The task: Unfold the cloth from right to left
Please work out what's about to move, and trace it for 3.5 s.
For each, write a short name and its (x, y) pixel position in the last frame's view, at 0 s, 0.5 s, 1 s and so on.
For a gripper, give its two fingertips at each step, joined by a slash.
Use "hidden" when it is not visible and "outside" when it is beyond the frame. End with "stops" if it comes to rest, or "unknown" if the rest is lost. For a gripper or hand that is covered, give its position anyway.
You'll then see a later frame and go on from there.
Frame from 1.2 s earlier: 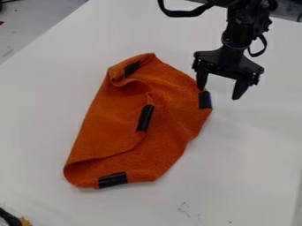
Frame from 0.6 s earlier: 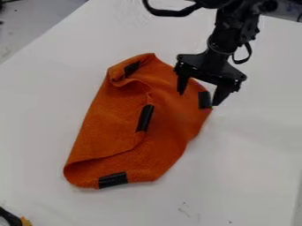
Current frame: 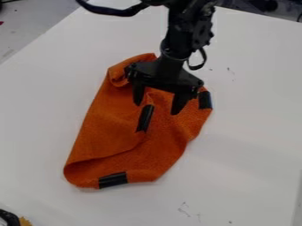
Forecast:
orange cloth with black tape: (138, 124) (138, 124) (138, 124) (138, 124) (138, 123) (132, 121) (128, 121) (124, 120)
black robot gripper: (138, 105)/(173, 114) (127, 115)/(163, 121) (136, 120)/(159, 124) (140, 116)/(151, 118) (122, 102)/(127, 104) (77, 95)/(83, 97) (63, 101)/(69, 102) (38, 85)/(56, 88)

